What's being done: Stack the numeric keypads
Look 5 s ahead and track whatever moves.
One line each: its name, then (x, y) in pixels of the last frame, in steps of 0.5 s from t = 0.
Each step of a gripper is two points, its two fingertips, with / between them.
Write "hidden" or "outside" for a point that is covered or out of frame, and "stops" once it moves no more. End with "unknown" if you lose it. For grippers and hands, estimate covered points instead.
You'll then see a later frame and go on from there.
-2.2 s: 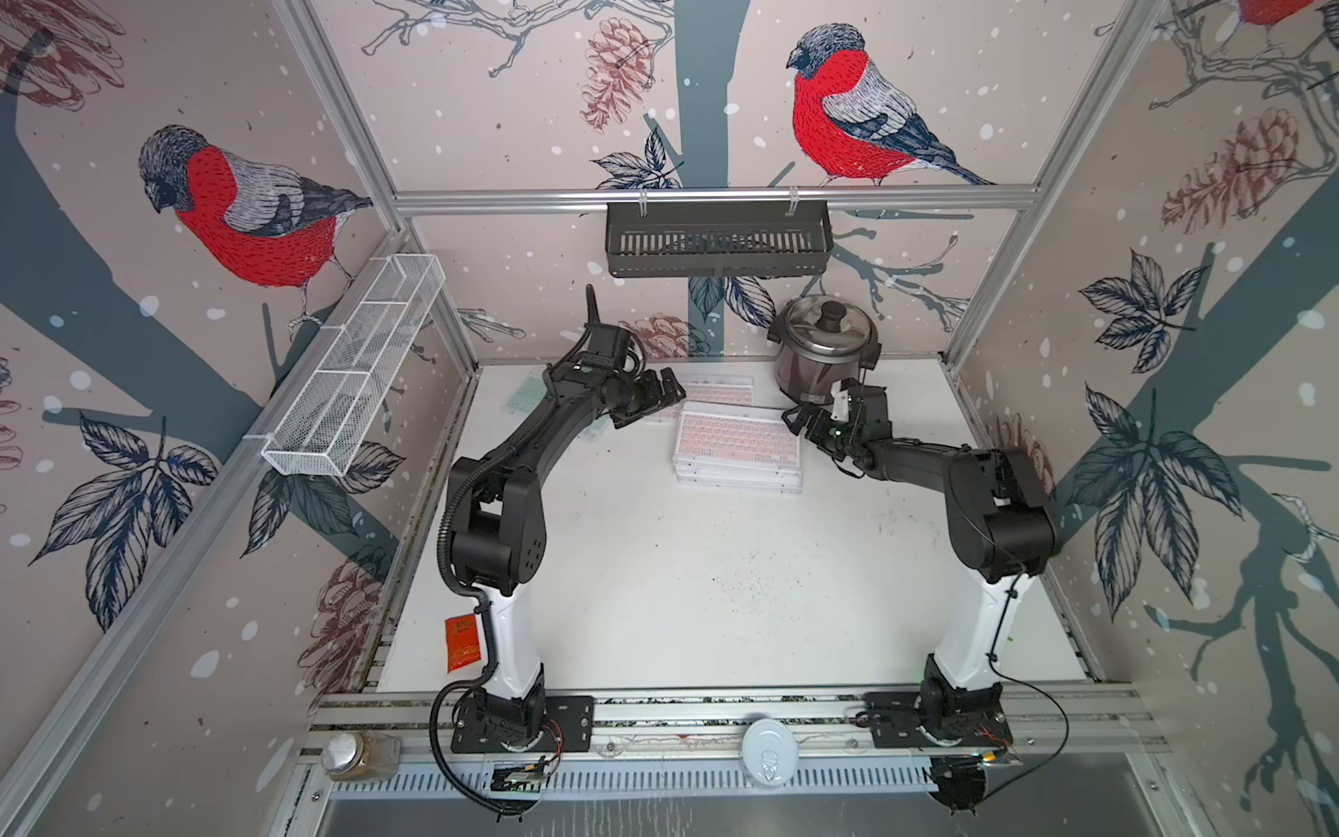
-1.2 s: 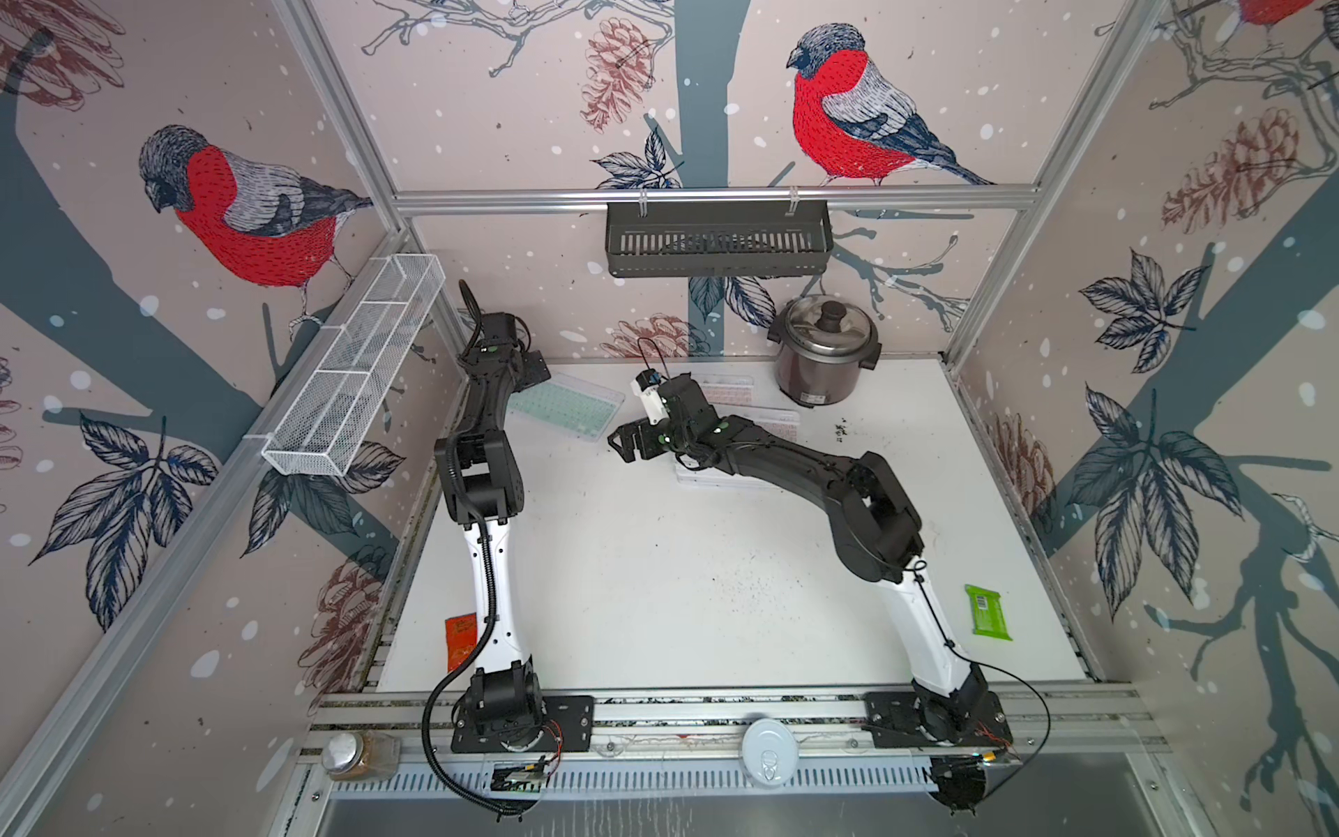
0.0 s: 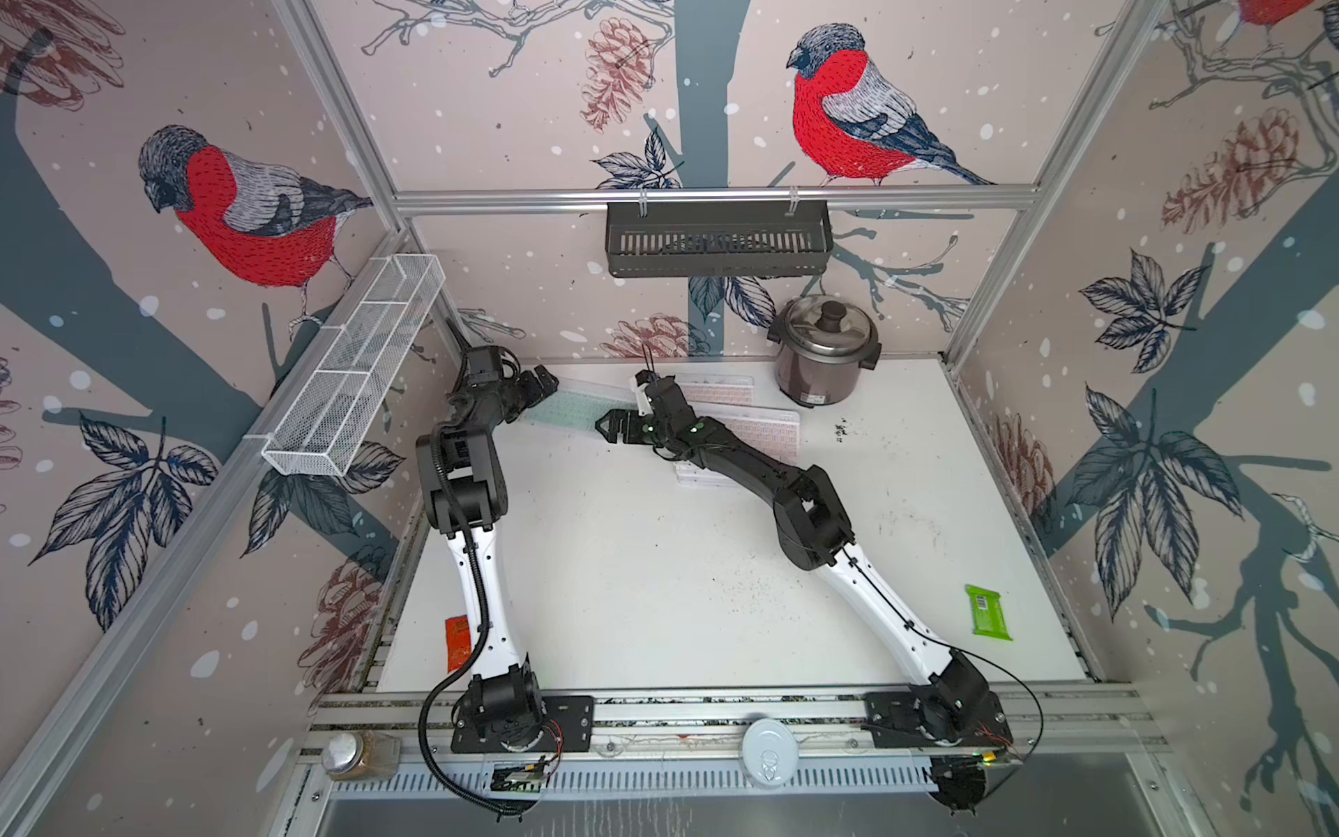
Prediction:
mint green keypad: (575, 406) (577, 424) (568, 443) (581, 497) (597, 511) (613, 525) (620, 523) stops
robot's left gripper: (530, 408)/(560, 386) (522, 433)/(554, 406) (523, 457)/(557, 430) (528, 507)/(564, 477) (539, 513)/(574, 481) (555, 513)/(588, 483) (561, 509)/(594, 479) stops
robot's right gripper: (593, 426)/(627, 427) (596, 428)/(633, 429) (592, 450)/(632, 449) (603, 526)/(648, 516) (646, 528)/(686, 529) (651, 505)/(683, 518) (661, 488)/(693, 503) (663, 479)/(693, 496) (660, 483)/(690, 496) (664, 484)/(692, 497) (669, 476)/(692, 494)

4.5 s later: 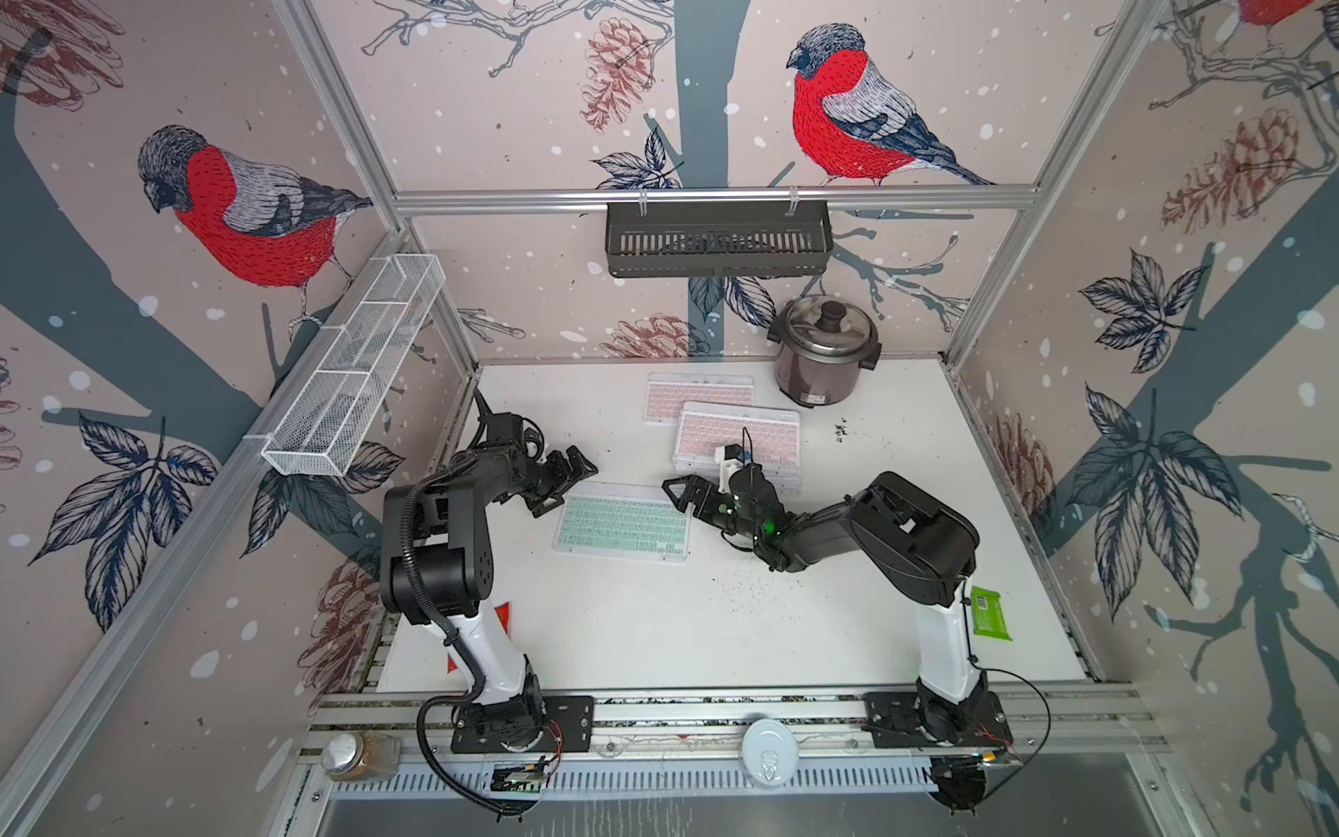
mint green keypad: (623, 521) (623, 521) (618, 506) (618, 494) (623, 489) (627, 486) (628, 485) (626, 487) (629, 491) (632, 498) (672, 481)
robot's left gripper: (566, 506)/(598, 478) (567, 505)/(599, 476) (567, 499)/(598, 473) (564, 499)/(595, 471) (571, 501)/(597, 468) (573, 504)/(597, 468) (573, 504)/(596, 467) (582, 503)/(602, 466) (587, 501)/(606, 463) (588, 503)/(607, 465) (592, 451)/(614, 418)
robot's right gripper: (664, 484)/(691, 497) (669, 476)/(692, 494) (655, 463)/(682, 476) (637, 434)/(663, 443) (635, 414)/(661, 425) (646, 403)/(664, 424) (654, 396)/(666, 424) (645, 410)/(655, 442) (643, 414)/(662, 448) (658, 447)/(672, 456) (703, 439)/(705, 440)

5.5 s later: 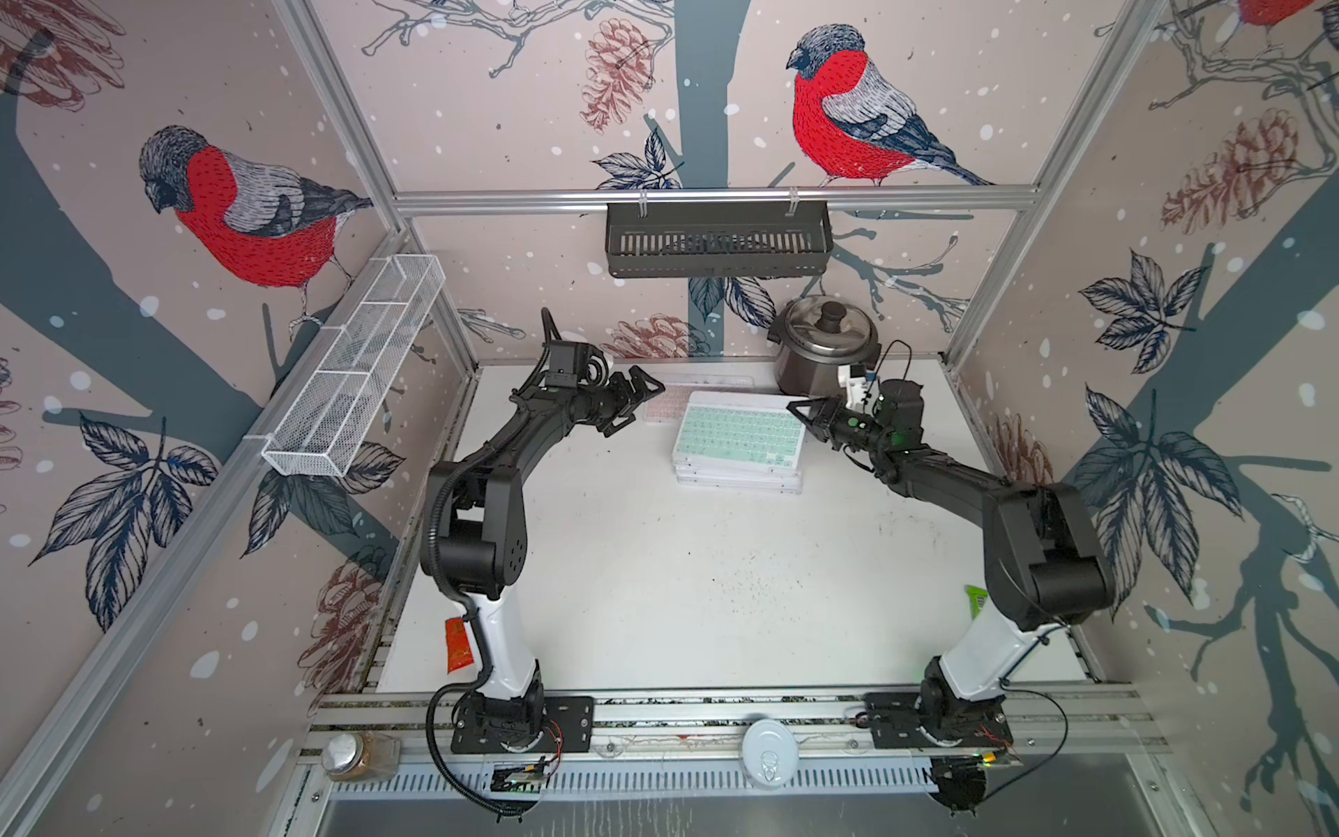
mint green keypad: (741, 431) (745, 431) (743, 435) (745, 437) (747, 433) (743, 435) (741, 436) (741, 437) (741, 435) (749, 435) (766, 439)
pink keypad: (739, 437) (739, 437) (739, 437) (739, 437) (739, 437) (739, 437) (739, 437) (739, 437) (739, 437) (749, 442) (766, 445)
white-edged keypad: (739, 454) (739, 454) (739, 454) (739, 454) (739, 454) (739, 454) (739, 454) (739, 454) (739, 454) (749, 454) (766, 457)
robot's left gripper: (636, 413)/(664, 386) (663, 417)/(692, 394) (672, 426)/(701, 403) (676, 431)/(706, 408) (678, 439)/(708, 417) (678, 437)/(709, 415) (681, 438)/(712, 416) (679, 443)/(710, 420) (677, 453)/(711, 433) (692, 455)/(728, 438) (722, 458)/(759, 444)
robot's right gripper: (789, 405)/(790, 406) (795, 406)/(795, 408) (792, 411)/(793, 413) (791, 408)/(792, 417) (782, 399)/(794, 416) (771, 397)/(793, 412) (772, 401)/(801, 414) (773, 425)/(807, 440) (768, 437)/(799, 453) (780, 442)/(808, 462) (808, 450)/(838, 473)

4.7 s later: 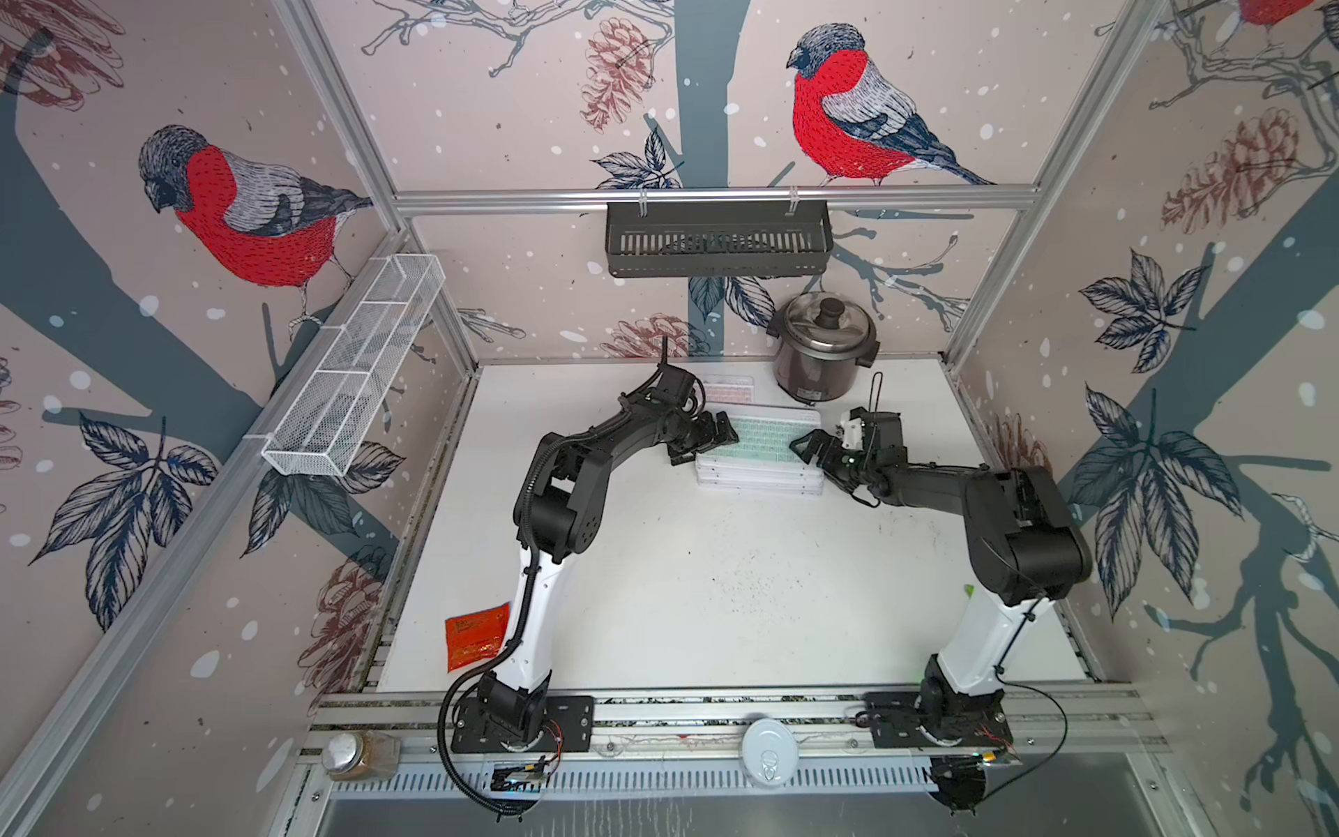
pink keypad: (699, 398) (699, 398) (699, 398) (699, 398) (699, 398) (689, 403) (678, 410) (649, 421) (634, 427) (617, 449) (611, 489)
robot's left gripper: (704, 457)/(740, 441) (725, 460)/(763, 445) (664, 429)/(699, 409) (630, 401)/(660, 379) (634, 401)/(663, 381) (637, 402)/(665, 383) (623, 420)/(649, 396) (593, 441)/(618, 412) (583, 449)/(607, 419) (562, 476)/(589, 444) (553, 514)/(586, 484)
robot's right gripper: (790, 445)/(819, 468) (814, 450)/(844, 474) (819, 416)/(854, 435) (724, 385)/(766, 386) (716, 384)/(756, 384) (715, 386)/(752, 389) (693, 385)/(727, 388) (666, 395)/(699, 396) (651, 404)/(685, 403) (625, 429)/(663, 425) (626, 505)/(670, 494)

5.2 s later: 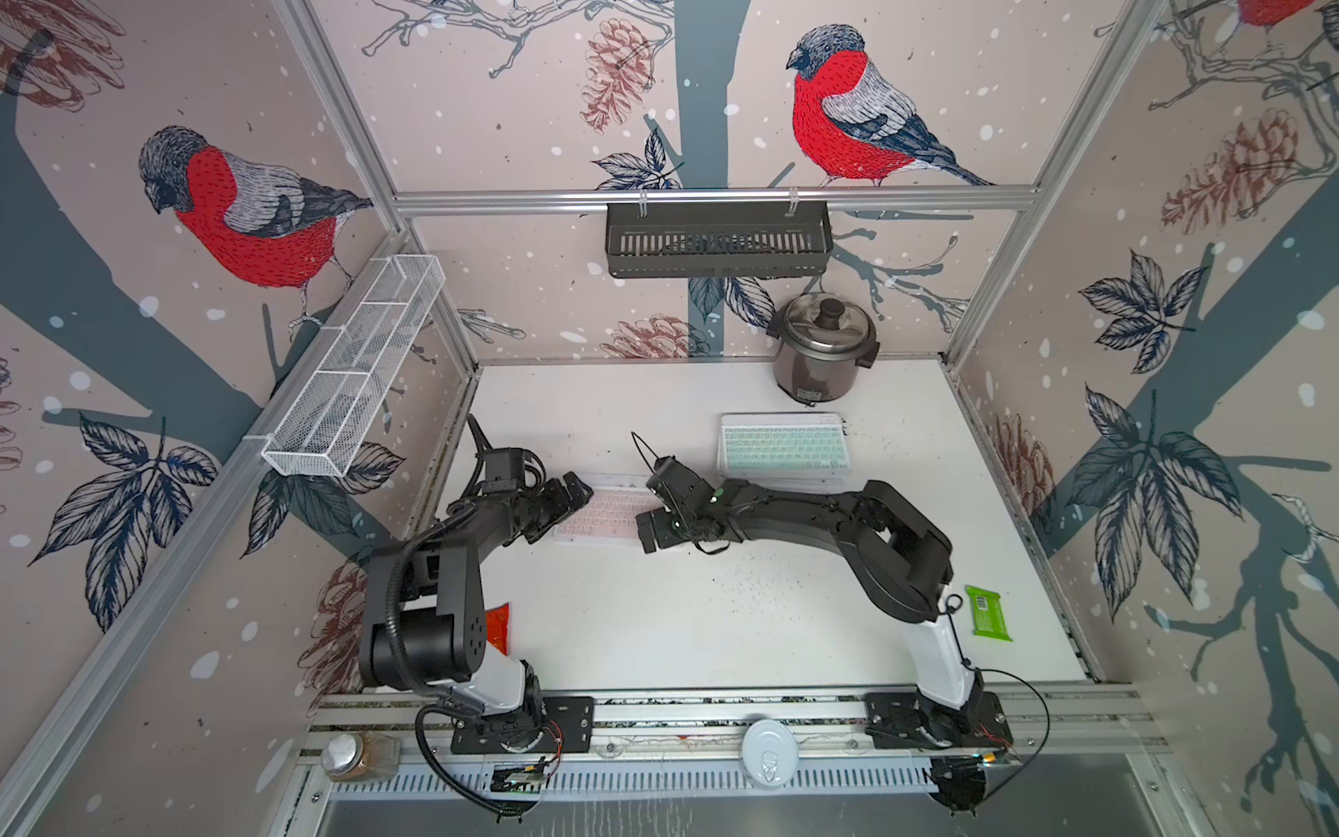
pink keypad: (611, 508) (641, 536) (655, 539) (663, 534) (665, 531) (667, 531) (669, 531) (669, 531) (669, 526) (667, 513) (674, 498)
robot's left gripper: (561, 526)/(596, 499) (574, 531)/(607, 499) (589, 533)/(619, 501) (595, 526)/(624, 494) (599, 525)/(626, 493) (600, 524)/(627, 493) (601, 523)/(628, 492) (602, 523)/(628, 491) (603, 522)/(629, 491) (604, 518)/(629, 486) (619, 505)/(646, 473)
robot's right gripper: (638, 538)/(683, 524) (684, 530)/(725, 531) (680, 510)/(718, 514) (694, 498)/(732, 505) (694, 491)/(728, 499) (697, 491)/(728, 500) (700, 484)/(730, 495) (697, 486)/(727, 496) (694, 472)/(724, 481) (683, 448)/(712, 453) (689, 429)/(715, 436)

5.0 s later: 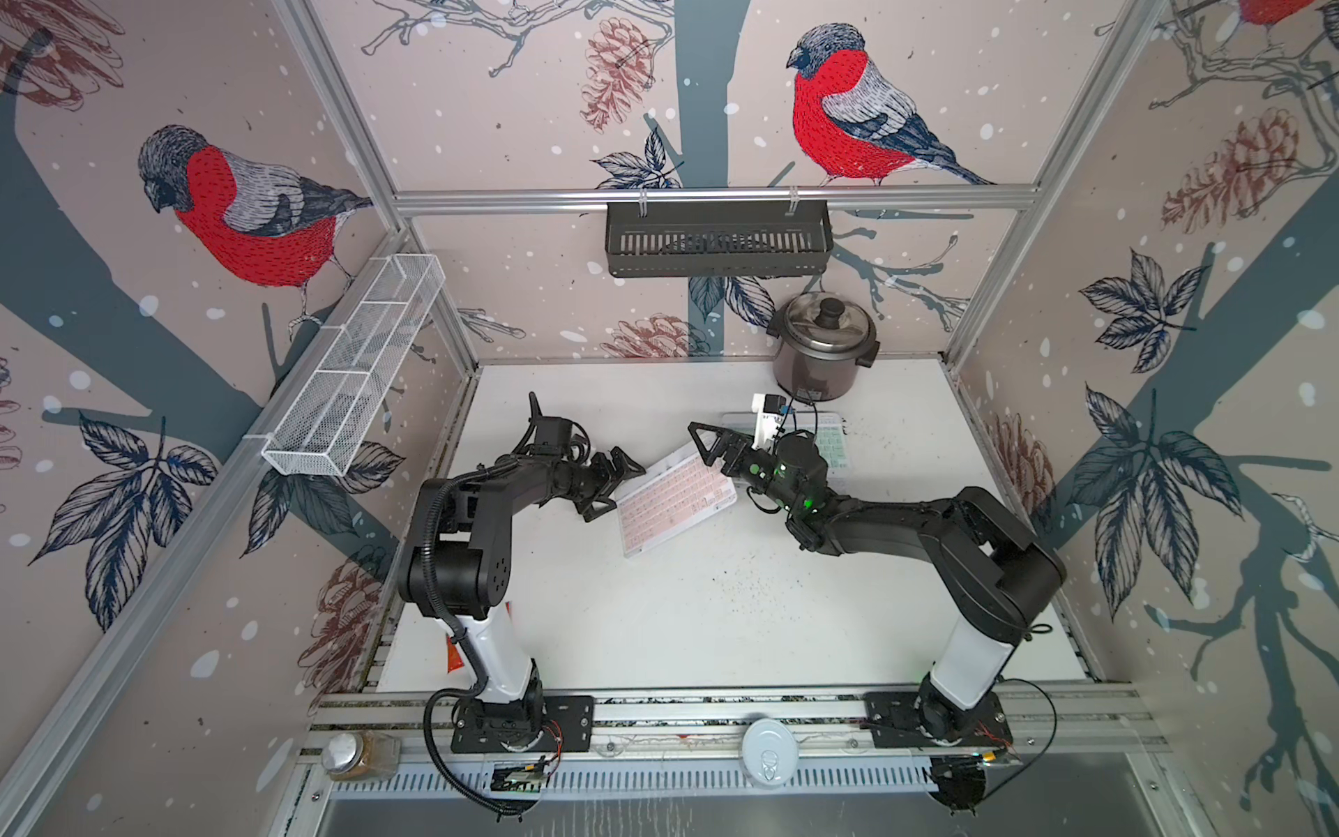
pink keypad: (674, 498) (680, 492) (681, 491) (680, 493) (697, 490) (719, 485) (770, 458) stops
robot's left gripper: (619, 505)/(646, 473) (623, 500)/(650, 467) (626, 495)/(652, 463) (634, 495)/(658, 464) (635, 495)/(659, 463) (636, 491)/(660, 459) (657, 437)/(685, 410) (701, 418)/(730, 395) (711, 428)/(741, 406) (714, 435)/(745, 413) (701, 437)/(734, 416)
robot's right gripper: (689, 429)/(715, 436) (705, 418)/(722, 433) (717, 412)/(722, 436) (716, 423)/(723, 456) (707, 449)/(720, 466) (736, 461)/(739, 462) (808, 424)/(810, 425) (820, 413)/(821, 414) (822, 413)/(823, 415) (825, 409)/(833, 415) (828, 406)/(852, 421)

